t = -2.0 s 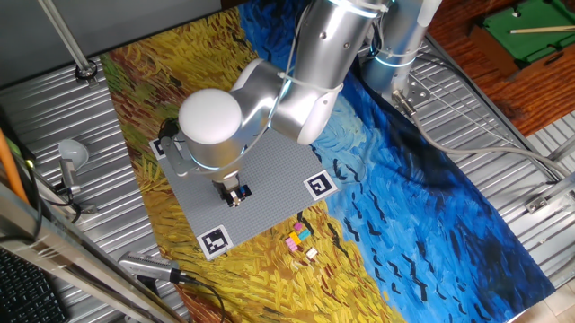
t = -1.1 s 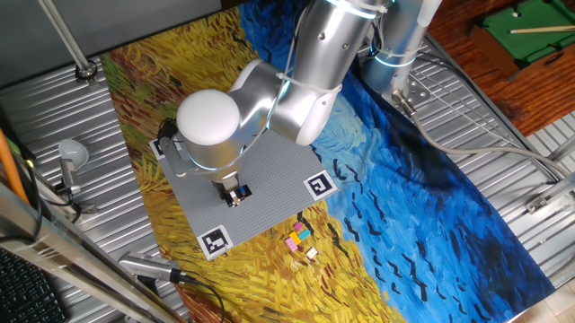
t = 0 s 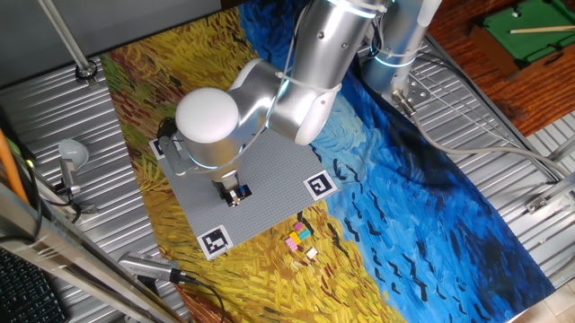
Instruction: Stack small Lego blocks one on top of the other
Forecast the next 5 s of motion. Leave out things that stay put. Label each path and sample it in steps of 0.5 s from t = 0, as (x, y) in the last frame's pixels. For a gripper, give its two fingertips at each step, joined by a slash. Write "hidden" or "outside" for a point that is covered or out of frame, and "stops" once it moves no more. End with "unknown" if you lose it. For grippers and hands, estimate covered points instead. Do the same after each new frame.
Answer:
gripper: (231, 199)/(226, 191) (231, 199)/(226, 191) (232, 201)/(225, 189) (231, 201)/(224, 189) (229, 200)/(221, 188) (229, 192)/(222, 183) (225, 178)/(225, 178) (227, 178)/(227, 178) stops

